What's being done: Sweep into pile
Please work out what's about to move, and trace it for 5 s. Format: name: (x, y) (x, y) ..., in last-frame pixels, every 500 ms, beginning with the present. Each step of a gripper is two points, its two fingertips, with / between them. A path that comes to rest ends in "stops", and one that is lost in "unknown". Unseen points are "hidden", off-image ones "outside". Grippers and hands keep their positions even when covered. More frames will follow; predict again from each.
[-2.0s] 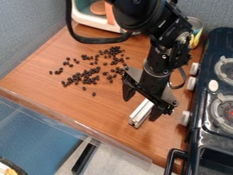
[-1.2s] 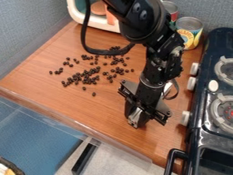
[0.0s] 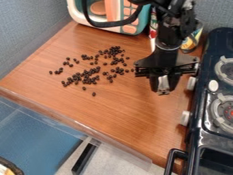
silver aluminum bar: (159, 66) (148, 73) (150, 68) (149, 63) (141, 64) (132, 65) (121, 67) (108, 73) (96, 80) (87, 86) (88, 82)
dark coffee beans: (94, 68) (94, 68) (94, 68) (94, 68) (94, 68) (94, 68) (92, 68) (88, 69) (83, 71) (79, 73) (78, 74)
black robot gripper: (155, 91)/(171, 90) (150, 93)/(164, 89) (152, 86)/(166, 82) (151, 81)/(165, 77) (143, 81)/(157, 77) (134, 83)/(147, 79) (122, 85)/(135, 81) (108, 91)/(122, 87) (94, 101)/(109, 96) (85, 106)/(100, 101) (86, 102)/(101, 97)

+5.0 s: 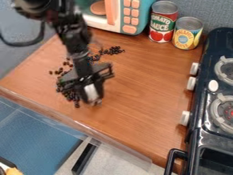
silver aluminum bar: (88, 82) (114, 66) (133, 64) (149, 61) (147, 60) (126, 58) (106, 56) (93, 64) (79, 76) (85, 67) (98, 49)
dark coffee beans: (78, 74) (78, 74) (78, 74) (78, 74) (78, 74) (76, 75) (74, 75) (69, 77) (65, 81) stops
black robot gripper: (86, 102)/(101, 97) (114, 85)/(128, 81) (134, 82)/(147, 78) (150, 79)/(164, 75) (149, 77)/(162, 73) (130, 75)/(142, 69) (111, 72)/(122, 66) (98, 80)/(110, 74) (84, 95)/(97, 88) (91, 85)/(103, 79) (105, 66)/(117, 59)

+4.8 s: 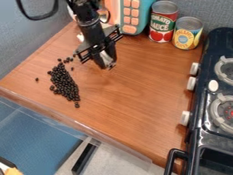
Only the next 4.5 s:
silver aluminum bar: (96, 51) (101, 47) (116, 42) (116, 46) (101, 55) (83, 64) (78, 60) (122, 46) (149, 59) (154, 72)
black robot gripper: (103, 68)/(115, 61) (109, 63)/(120, 56) (123, 57)/(134, 50) (123, 61)/(133, 54) (109, 71)/(119, 63) (91, 81)/(102, 72) (87, 78)/(98, 70) (127, 67)/(140, 62) (149, 79)/(163, 78) (146, 90)/(169, 90)

